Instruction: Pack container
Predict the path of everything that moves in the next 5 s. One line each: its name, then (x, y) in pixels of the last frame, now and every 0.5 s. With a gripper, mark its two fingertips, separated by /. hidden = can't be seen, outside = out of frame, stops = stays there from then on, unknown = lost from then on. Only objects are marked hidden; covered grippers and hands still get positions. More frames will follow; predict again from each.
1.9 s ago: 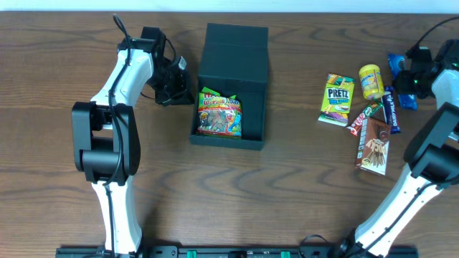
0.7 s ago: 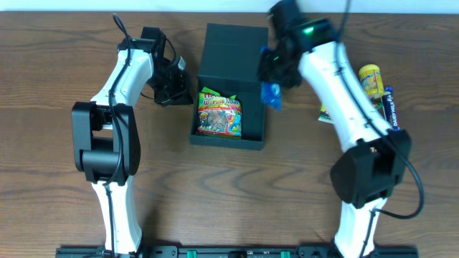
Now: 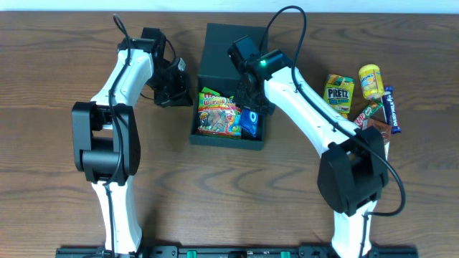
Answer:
green Pretz box: (336, 100) (336, 100) (336, 100) (336, 100) (336, 100) (336, 100) (335, 100) (335, 101) (336, 103) (336, 92) (299, 90)
left gripper: (174, 104)/(179, 102) (174, 104)/(179, 102) (174, 104)/(179, 102) (174, 104)/(179, 102) (174, 104)/(179, 102) (174, 105)/(179, 103) (174, 106)/(179, 104) (174, 107)/(179, 105) (174, 107)/(179, 105) (174, 107)/(179, 105) (163, 105)/(169, 104)
right gripper: (240, 107)/(257, 112) (241, 108)/(259, 112) (241, 106)/(263, 110) (259, 88)/(282, 91) (316, 70)/(343, 78) (322, 77)/(352, 86) (319, 84)/(351, 95) (320, 88)/(351, 99) (324, 89)/(351, 100) (325, 79)/(350, 87) (286, 78)/(313, 84)

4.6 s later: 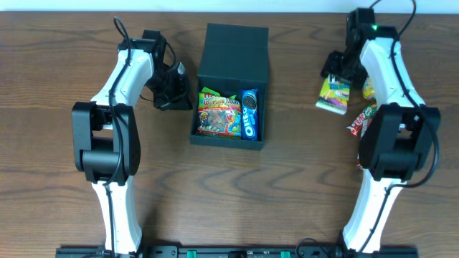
green Pretz box: (336, 87) (290, 90) (243, 94) (227, 99) (219, 105) (210, 110) stops
left gripper: (174, 107)/(179, 105) (161, 105)/(166, 103) (147, 102)/(153, 101) (145, 102)/(151, 100) (145, 102)/(151, 100) (145, 102)/(151, 100) (145, 102)/(151, 100) (145, 102)/(151, 100) (145, 102)/(151, 100) (147, 100)/(153, 99) (154, 97)/(160, 95)
right gripper: (325, 74)/(351, 82) (277, 79)/(303, 85) (228, 85)/(256, 88) (217, 85)/(245, 88) (214, 85)/(243, 87) (212, 84)/(241, 87) (214, 92)/(233, 94) (216, 99)/(225, 101) (256, 76)/(262, 78) (334, 73)/(340, 76) (373, 104)/(378, 107)

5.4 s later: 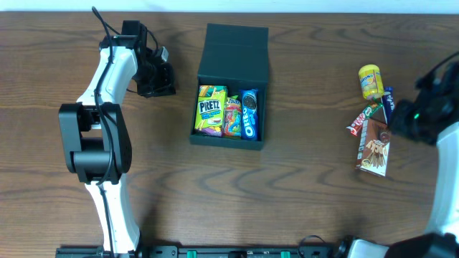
brown Pocky box: (374, 146) (374, 146) (374, 148) (374, 148) (374, 149) (347, 115) (307, 85) (236, 92) (215, 103) (209, 110) (209, 110)
left gripper: (156, 94)/(161, 92) (161, 95)/(166, 94) (162, 97)/(168, 96) (162, 94)/(167, 93) (161, 91)/(167, 90) (161, 93)/(166, 91) (158, 95)/(164, 94) (139, 87)/(144, 86) (125, 86)/(131, 84) (122, 85)/(128, 84) (131, 83)/(136, 82)
right gripper: (394, 122)/(394, 130) (362, 137)/(388, 149) (361, 141)/(389, 150) (362, 143)/(388, 151) (362, 145)/(387, 153) (338, 113)/(361, 119) (300, 86)/(321, 89) (229, 94)/(250, 92) (203, 97)/(231, 98) (205, 94)/(227, 96) (214, 93)/(220, 94)

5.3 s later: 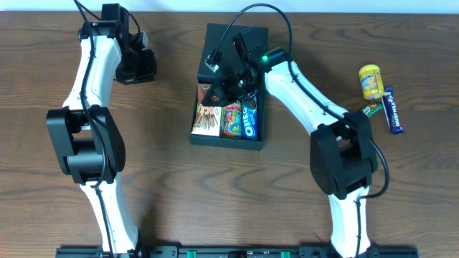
yellow candy bottle: (371, 82) (371, 82) (371, 82) (371, 82) (371, 82) (371, 82) (371, 82) (372, 82) (371, 83) (348, 76) (306, 71)
left gripper: (134, 82)/(140, 80) (134, 82)/(140, 80) (134, 82)/(140, 80) (134, 82)/(140, 80) (146, 82)/(151, 81) (155, 83)/(161, 82) stops
right gripper: (204, 102)/(209, 105) (204, 108)/(209, 110) (205, 100)/(209, 101) (298, 48)/(305, 56) (335, 60)/(349, 64) (365, 71)/(384, 72) (362, 77)/(383, 79) (362, 78)/(382, 81) (362, 79)/(381, 82) (339, 71)/(358, 74) (297, 64)/(317, 67)

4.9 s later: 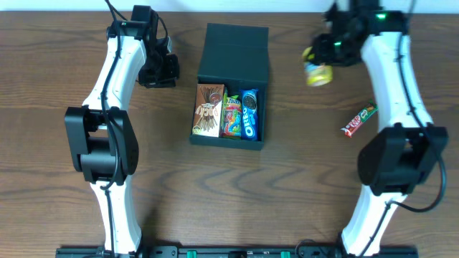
yellow candy bottle: (317, 67) (261, 90) (239, 100) (237, 105) (237, 110) stops
left gripper: (156, 85)/(162, 85) (156, 85)/(162, 85) (156, 85)/(162, 85) (156, 85)/(162, 85) (156, 85)/(162, 85) (156, 85)/(162, 85) (156, 85)/(162, 85) (155, 86)/(164, 84) (150, 87)/(175, 83) (148, 88)/(180, 83) (148, 89)/(180, 84)
right gripper: (308, 60)/(328, 63) (252, 79)/(272, 84) (228, 89)/(250, 95) (225, 92)/(250, 98) (240, 83)/(274, 89) (320, 64)/(353, 70) (386, 71)/(415, 79) (380, 80)/(408, 87) (375, 86)/(403, 92) (376, 91)/(397, 95) (380, 94)/(392, 95)

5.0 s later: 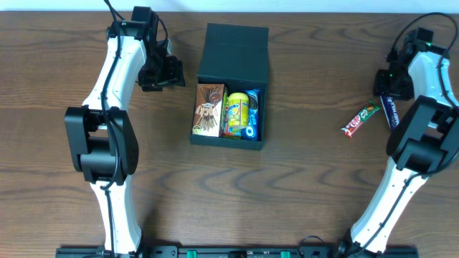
dark blue Dairy Milk bar: (390, 111) (389, 109) (392, 102) (341, 80) (271, 88) (257, 98) (257, 112) stops
right gripper: (380, 94)/(392, 95) (384, 94)/(394, 96) (387, 86)/(397, 88) (338, 63)/(349, 65) (266, 71)/(278, 73) (252, 82)/(263, 84) (243, 80)/(271, 87) (305, 71)/(335, 85) (365, 90)/(394, 112) (358, 95)/(383, 114) (354, 97)/(377, 116)

